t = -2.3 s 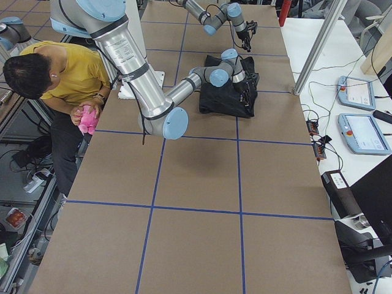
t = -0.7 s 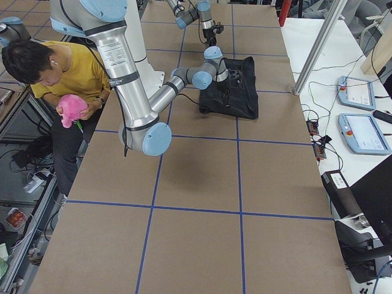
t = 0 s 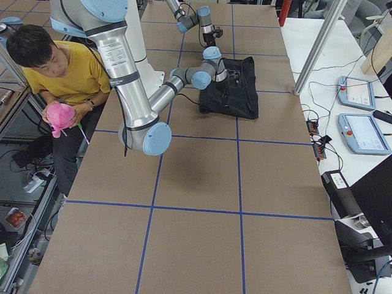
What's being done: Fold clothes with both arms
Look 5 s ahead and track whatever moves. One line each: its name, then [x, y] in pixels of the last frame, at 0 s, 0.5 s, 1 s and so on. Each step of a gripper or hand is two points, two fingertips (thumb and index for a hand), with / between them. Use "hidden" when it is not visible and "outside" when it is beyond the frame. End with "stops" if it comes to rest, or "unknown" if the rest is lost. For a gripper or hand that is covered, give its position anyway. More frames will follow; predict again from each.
black shirt: [229, 88] [229, 88] [229, 88] [228, 86] [226, 83] [231, 77] [239, 69] [244, 70] stops
pink plush toy: [60, 117] [54, 115] [58, 120] [62, 121] [64, 118] [67, 109] [70, 96] [65, 78] [63, 71] [62, 71] [58, 65]
green-handled stick: [82, 131] [82, 130] [80, 127] [79, 126] [80, 127] [80, 126] stops
hand on the left: [48, 110]/[47, 121] [45, 106]/[40, 118] [47, 108]/[41, 120] [51, 108]/[45, 119] [58, 106]/[50, 115] [61, 95]/[55, 104] [64, 80]/[59, 89] [55, 73]/[55, 80] [51, 67]/[52, 73] [49, 61]/[49, 67] [45, 62]/[48, 70]
hand on the right: [73, 108]/[67, 122] [67, 112]/[58, 126] [72, 117]/[67, 130] [75, 118]/[71, 131] [76, 116]/[72, 129] [78, 108]/[71, 119] [80, 95]/[71, 103] [71, 66]/[62, 70] [70, 63]/[61, 67] [74, 72]/[65, 79] [68, 61]/[60, 64]
robot's left gripper: [214, 55]/[210, 60] [212, 58]/[209, 61] [210, 59]/[207, 62] [208, 59]/[207, 61] [205, 53]/[205, 53] [218, 45]/[218, 45] [245, 42]/[245, 42] [263, 44]/[263, 44] [268, 30]/[263, 36] [257, 23]/[252, 30] [254, 22]/[249, 29]
robot's right gripper: [228, 97]/[228, 107] [228, 97]/[228, 108] [228, 97]/[228, 108] [228, 97]/[227, 107] [227, 96]/[227, 107] [226, 95]/[225, 106] [225, 94]/[225, 105] [224, 92]/[224, 103] [223, 87]/[223, 99] [226, 80]/[226, 90] [220, 79]/[225, 86]

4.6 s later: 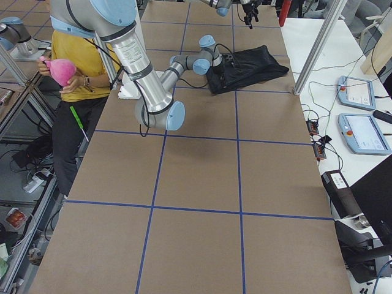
pink plush toy: [62, 70] [56, 63] [55, 62] [57, 65] [58, 68] [60, 72] [62, 57] [63, 61] [63, 73] [64, 84] [61, 67]
hand on the left: [48, 59]/[48, 66] [43, 63]/[47, 71] [44, 62]/[47, 71] [46, 59]/[47, 67] [49, 57]/[47, 63] [48, 70]/[47, 77] [50, 52]/[49, 60] [52, 57]/[51, 64] [53, 72]/[54, 79] [54, 87]/[56, 93] [51, 66]/[50, 72]
hand on the right: [75, 75]/[66, 82] [65, 57]/[57, 58] [64, 54]/[56, 54] [67, 59]/[58, 63] [70, 64]/[61, 71] [72, 67]/[64, 69] [74, 55]/[66, 55] [74, 58]/[67, 59] [73, 67]/[67, 71] [72, 76]/[67, 82] [69, 60]/[61, 60]
robot's left gripper: [256, 23]/[251, 29] [254, 22]/[249, 29] [254, 22]/[249, 29] [254, 23]/[248, 29] [254, 23]/[248, 29] [254, 23]/[248, 29] [254, 23]/[248, 29] [254, 23]/[248, 29] [254, 23]/[248, 30] [253, 24]/[249, 30] [249, 29]/[245, 34]
robot's right gripper: [224, 79]/[226, 89] [220, 79]/[225, 86] [220, 82]/[224, 86] [221, 84]/[224, 86] [220, 84]/[223, 86] [222, 85]/[222, 85] [224, 84]/[224, 84] [219, 92]/[219, 92] [215, 92]/[215, 92] [221, 81]/[222, 86] [222, 75]/[218, 85]

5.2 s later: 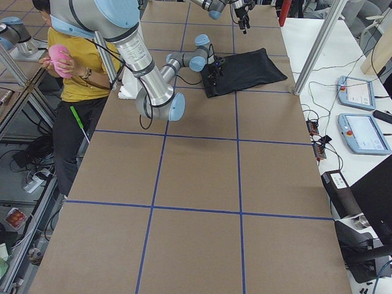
black shirt: [241, 72] [241, 72] [241, 72] [241, 72] [241, 72] [241, 72] [241, 72] [235, 74] [230, 77] stops
pink plush toy: [60, 61] [61, 66] [62, 72] [62, 71] [64, 74] [66, 79] [67, 84] [68, 85] [69, 85] [68, 81] [66, 76]
hand on the left: [50, 59]/[48, 64] [51, 61]/[49, 66] [53, 63]/[50, 68] [53, 61]/[50, 66] [56, 63]/[54, 69] [61, 67]/[60, 73] [65, 70]/[66, 77] [67, 71]/[66, 78] [69, 72]/[66, 79] [62, 73]/[59, 80] [56, 72]/[53, 79]
hand on the right: [69, 55]/[59, 53] [71, 62]/[63, 61] [74, 70]/[66, 69] [76, 71]/[68, 72] [77, 73]/[69, 77] [78, 76]/[70, 83] [78, 78]/[70, 89] [80, 79]/[72, 90] [82, 79]/[74, 91] [80, 74]/[74, 86] [77, 69]/[72, 80]
robot's left gripper: [248, 29]/[245, 34] [247, 29]/[244, 35] [247, 30]/[244, 35] [247, 30]/[244, 36] [247, 30]/[244, 36] [247, 30]/[244, 36] [247, 30]/[244, 35] [247, 31]/[243, 36] [246, 32]/[243, 37] [232, 43]/[230, 46] [207, 51]/[208, 51]
robot's right gripper: [221, 77]/[216, 86] [220, 80]/[214, 89] [220, 81]/[215, 90] [220, 82]/[216, 88] [221, 82]/[217, 87] [223, 83]/[222, 84] [223, 82]/[223, 83] [217, 86]/[216, 86] [201, 82]/[201, 82] stops

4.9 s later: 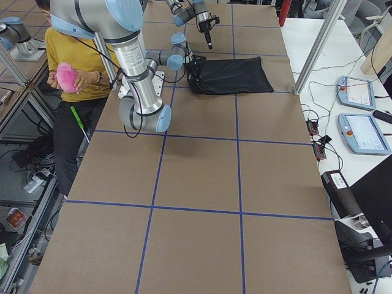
black shirt: [228, 77] [228, 77] [228, 77] [228, 77] [228, 77] [228, 77] [228, 77] [223, 78] [211, 81] stops
hand on the left: [56, 74]/[54, 81] [54, 64]/[51, 70] [57, 64]/[55, 70] [60, 65]/[58, 71] [59, 68]/[58, 73] [59, 70]/[58, 75] [59, 70]/[58, 75] [55, 71]/[54, 77] [48, 74]/[48, 81] [47, 68]/[46, 76] [47, 61]/[46, 69]
hand on the right: [78, 70]/[73, 81] [76, 65]/[68, 75] [77, 69]/[68, 80] [78, 73]/[68, 85] [78, 74]/[69, 87] [79, 75]/[69, 89] [79, 75]/[69, 89] [80, 76]/[71, 89] [81, 77]/[74, 91] [82, 75]/[74, 85] [83, 71]/[74, 78]
robot's left gripper: [211, 49]/[211, 50] [197, 54]/[198, 54] [189, 57]/[190, 58] [187, 59]/[188, 60] [185, 60]/[185, 61] [184, 61]/[184, 62] [184, 62]/[184, 62] [183, 60]/[183, 60] [181, 54]/[181, 54] [178, 51]/[178, 51] [187, 48]/[187, 48]
robot's right gripper: [200, 82]/[199, 82] [200, 82]/[200, 82] [200, 82]/[200, 82] [201, 82]/[200, 82] [201, 82]/[201, 83] [201, 82]/[201, 83] [201, 82]/[201, 83] [196, 84]/[196, 84] [178, 80]/[178, 80] [180, 79]/[180, 79] [186, 78]/[186, 78]

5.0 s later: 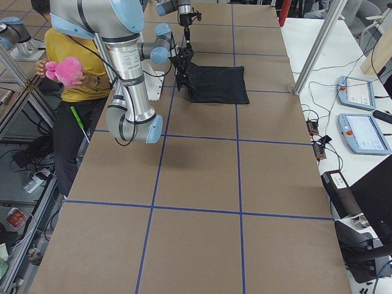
black shirt: [213, 82] [217, 81] [220, 81] [222, 81] [225, 81] [226, 82] [227, 83] stops
pink plush toy: [67, 72] [65, 70] [62, 68] [61, 67] [60, 65] [59, 63] [59, 61] [58, 60] [66, 66] [70, 70] [68, 73]
hand on the left: [47, 61]/[46, 68] [48, 62]/[47, 70] [48, 64]/[48, 72] [45, 63]/[46, 70] [42, 62]/[44, 69] [41, 59]/[42, 66] [41, 55]/[41, 62] [40, 51]/[40, 57] [50, 56]/[55, 62] [54, 60]/[61, 64] [52, 64]/[57, 70]
hand on the right: [83, 70]/[74, 78] [81, 66]/[72, 71] [79, 62]/[70, 65] [78, 61]/[70, 64] [77, 60]/[69, 62] [77, 61]/[68, 64] [76, 64]/[66, 67] [75, 67]/[65, 70] [82, 71]/[72, 79] [84, 75]/[73, 82] [83, 78]/[73, 85]
robot's left gripper: [188, 48]/[188, 48] [200, 50]/[200, 50] [216, 52]/[216, 52] [228, 57]/[228, 57] [235, 62]/[236, 62] [241, 65]/[241, 65] [244, 63]/[244, 63] [245, 61]/[246, 63] [250, 49]/[248, 54] [251, 45]/[248, 51] [249, 43]/[246, 49]
robot's right gripper: [187, 78]/[187, 78] [196, 79]/[196, 80] [209, 77]/[208, 78] [217, 77]/[217, 78] [227, 80]/[226, 81] [230, 85]/[230, 85] [230, 86]/[230, 87] [233, 84]/[230, 88] [232, 73]/[229, 82] [222, 70]/[220, 78] [224, 75]/[224, 76]

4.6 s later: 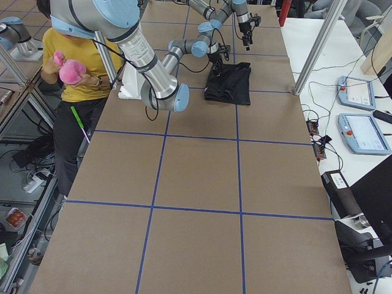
pink plush toy: [70, 70] [67, 74] [63, 78] [62, 78] [62, 75] [62, 72] [63, 69] [64, 67] [66, 65] [66, 66] [66, 69]
hand on the left: [55, 61]/[62, 65] [51, 65]/[55, 71] [47, 70]/[47, 78] [46, 71]/[44, 80] [46, 68]/[45, 77] [47, 65]/[46, 75] [48, 61]/[48, 71] [51, 57]/[53, 66] [53, 53]/[57, 60] [53, 52]/[58, 60] [53, 54]/[56, 64]
hand on the right: [85, 75]/[73, 83] [83, 78]/[73, 85] [81, 81]/[72, 88] [79, 80]/[70, 87] [78, 76]/[68, 83] [77, 72]/[65, 80] [77, 70]/[64, 77] [78, 70]/[64, 77] [78, 69]/[64, 76] [79, 71]/[65, 78] [80, 73]/[67, 80]
robot's left gripper: [251, 45]/[248, 51] [249, 43]/[246, 49] [248, 43]/[245, 49] [248, 43]/[245, 48] [248, 43]/[245, 48] [248, 43]/[245, 49] [247, 43]/[244, 48] [247, 43]/[244, 48] [247, 43]/[244, 48] [242, 40]/[240, 46] [234, 30]/[234, 37]
robot's right gripper: [222, 72]/[220, 78] [226, 76]/[226, 76] [242, 83]/[242, 83] [260, 83]/[260, 83] [255, 76]/[255, 77] [241, 72]/[241, 72] [238, 83]/[238, 83] [252, 95]/[252, 95] [263, 94]/[263, 94] [260, 86]/[259, 91] [254, 91]/[253, 102]

